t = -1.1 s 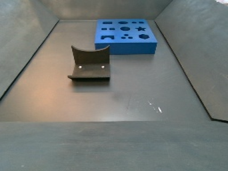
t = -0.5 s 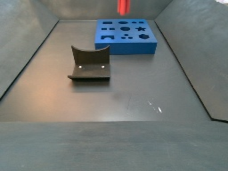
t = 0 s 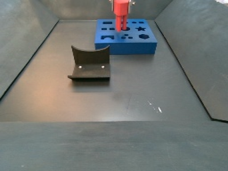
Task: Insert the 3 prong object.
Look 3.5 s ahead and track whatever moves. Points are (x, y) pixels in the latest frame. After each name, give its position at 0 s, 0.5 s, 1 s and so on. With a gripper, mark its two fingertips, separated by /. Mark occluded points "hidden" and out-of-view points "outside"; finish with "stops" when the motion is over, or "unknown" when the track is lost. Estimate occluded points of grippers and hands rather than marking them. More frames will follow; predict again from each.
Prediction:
red three-prong peg: (121, 13) (124, 16) (127, 19) (129, 21) (126, 21) (127, 22) (126, 28) (125, 32)
robot gripper: (113, 10)/(130, 13) (117, 13)/(132, 16) (121, 16)/(135, 20) (123, 18)/(136, 22) (120, 18)/(133, 22) (122, 19)/(134, 23) (121, 26)/(133, 30) (120, 32)/(132, 36)

